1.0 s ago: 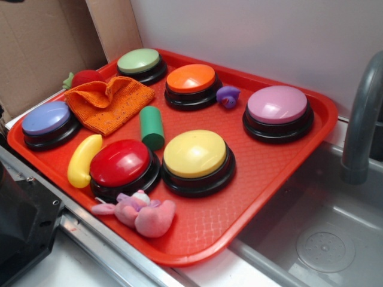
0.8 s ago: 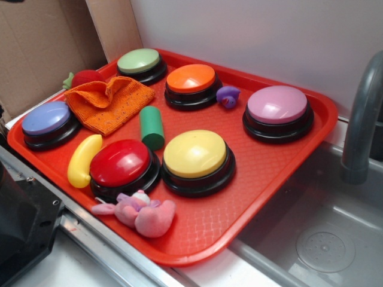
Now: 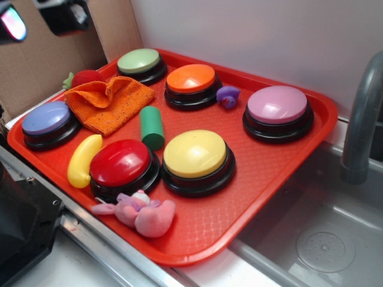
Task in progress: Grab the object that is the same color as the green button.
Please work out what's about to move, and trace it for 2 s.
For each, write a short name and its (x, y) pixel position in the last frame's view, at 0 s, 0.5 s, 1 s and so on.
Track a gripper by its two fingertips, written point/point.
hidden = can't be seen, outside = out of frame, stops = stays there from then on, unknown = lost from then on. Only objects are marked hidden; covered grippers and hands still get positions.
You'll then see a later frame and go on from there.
green cylinder: (152, 128) (152, 128) (152, 128) (140, 102) (128, 75)
robot's right gripper: (18, 29)/(68, 20) (78, 87)/(127, 73) (121, 122)/(165, 110) (144, 125)/(176, 116) (133, 90)/(165, 86)

